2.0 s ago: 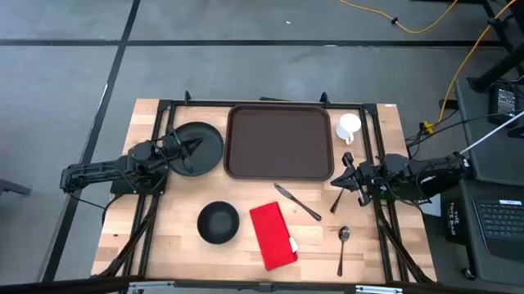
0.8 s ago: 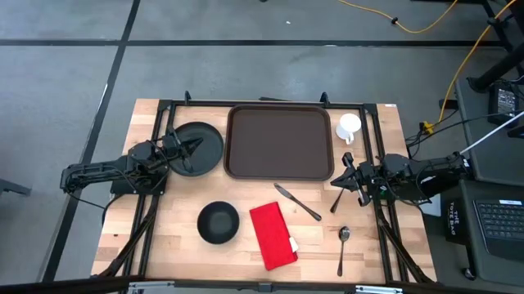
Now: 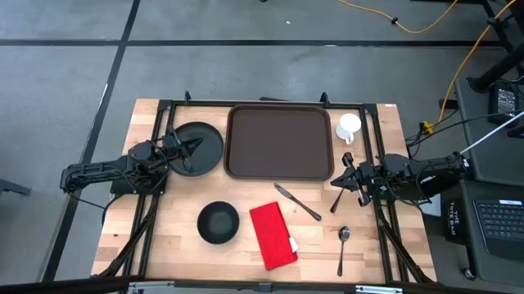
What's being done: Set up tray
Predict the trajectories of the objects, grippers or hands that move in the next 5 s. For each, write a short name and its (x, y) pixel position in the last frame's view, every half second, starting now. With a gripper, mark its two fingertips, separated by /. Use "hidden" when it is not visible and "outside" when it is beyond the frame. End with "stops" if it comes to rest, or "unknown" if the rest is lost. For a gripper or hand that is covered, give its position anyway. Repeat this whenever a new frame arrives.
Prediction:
robot's left gripper: (203, 139)/(203, 139) (203, 139)/(203, 139) (203, 139)/(203, 139) (203, 139)/(203, 139) (203, 139)/(203, 139) (203, 139)/(204, 139) (203, 139)/(204, 140) (204, 140)/(204, 140) (213, 143)/(213, 143) (218, 136)/(218, 136) (224, 133)/(224, 133)
robot's right gripper: (332, 184)/(331, 183) (332, 184)/(331, 183) (332, 184)/(331, 183) (332, 184)/(331, 183) (332, 184)/(331, 183) (330, 167)/(330, 166) (333, 157)/(333, 155) (335, 147)/(335, 147) (334, 131)/(334, 131) (338, 116)/(338, 116) (332, 119)/(332, 119)

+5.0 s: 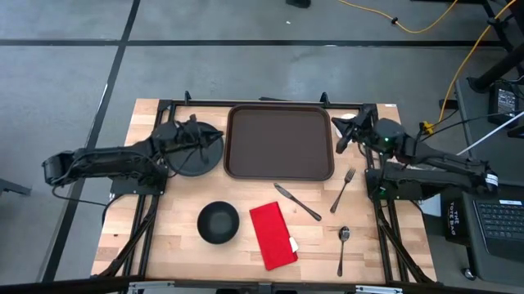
robot's left gripper: (224, 133)/(224, 133) (231, 134)/(231, 134) (236, 132)/(236, 132) (233, 125)/(233, 125) (233, 124)/(233, 124) (233, 125)/(233, 125) stops
robot's right gripper: (332, 119)/(332, 119) (342, 111)/(343, 111) (347, 113)/(347, 113) (351, 117)/(352, 117) (355, 123)/(357, 122) (354, 118)/(360, 115) (354, 131)/(360, 129) (350, 135)/(356, 133) stops

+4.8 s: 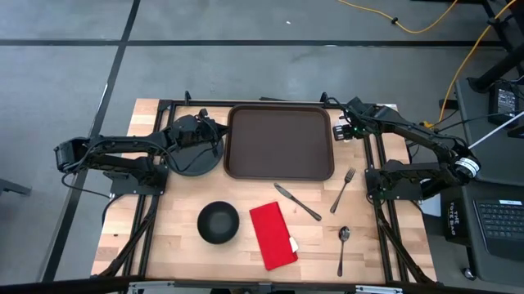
white mug: (349, 127) (348, 127) (348, 127) (348, 127) (347, 127) (346, 127) (346, 127) (343, 125) (340, 122) (337, 123) (333, 125)
robot's right gripper: (346, 134)/(353, 133) (345, 134)/(351, 134) (346, 133)/(353, 133) (345, 134)/(352, 133) (345, 135)/(352, 134) (344, 136)/(350, 135) (344, 136)/(350, 135) (346, 136)/(349, 136) (345, 130)/(348, 129) (344, 128)/(346, 127) (339, 126)/(342, 125)

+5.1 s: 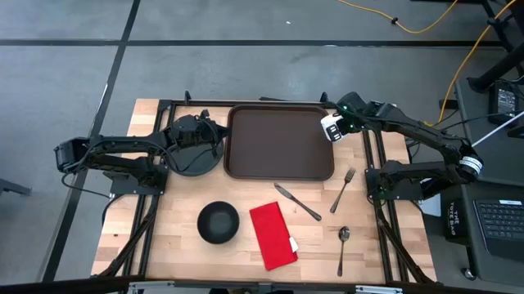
white mug: (332, 126) (314, 127) (295, 128) (278, 130) (264, 135) (260, 138) (259, 140) (258, 142) (255, 140) (252, 138) (250, 132)
robot's left gripper: (233, 131)/(233, 131) (236, 139)/(236, 139) (238, 138)/(239, 144) (237, 138)/(239, 146) (243, 136)/(244, 145) (252, 140)/(250, 149) (252, 142)/(251, 150) (252, 148)/(252, 151) (252, 152)/(252, 152) (248, 150)/(248, 150) (242, 140)/(242, 140)
robot's right gripper: (338, 126)/(340, 124) (329, 125)/(330, 123) (308, 129)/(309, 127) (282, 132)/(282, 129) (273, 135)/(274, 133) (270, 137)/(270, 134) (269, 141)/(269, 138) (269, 143)/(269, 140) (269, 144)/(269, 139) (271, 139)/(271, 132) (277, 136)/(278, 135)

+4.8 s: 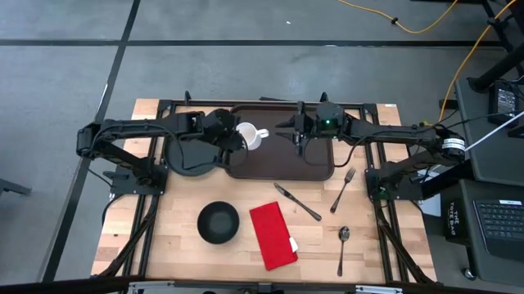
white mug: (250, 136) (250, 126) (250, 116) (249, 110) stops
robot's left gripper: (244, 146)/(244, 146) (240, 134)/(240, 134) (243, 120)/(243, 120) (243, 119)/(243, 119) (243, 118)/(243, 118) (243, 117)/(243, 117) (243, 118)/(243, 118) (243, 118)/(243, 118) (244, 116)/(244, 118) stops

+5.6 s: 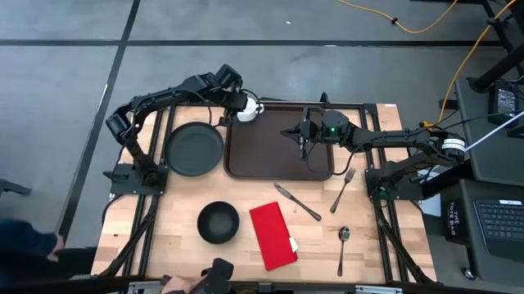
robot's left gripper: (244, 108)/(243, 111) (244, 107)/(244, 110) (247, 121)/(246, 122) (239, 147)/(239, 147) (219, 162)/(219, 162) (209, 165)/(210, 166) (205, 169)/(208, 173) (204, 170)/(206, 175) (203, 171)/(206, 176) (204, 171)/(205, 174) (204, 171)/(204, 171)
robot's right gripper: (280, 132)/(280, 132) (280, 132)/(280, 131) (281, 135)/(281, 134) (279, 144)/(279, 143) (278, 155)/(278, 155) stops

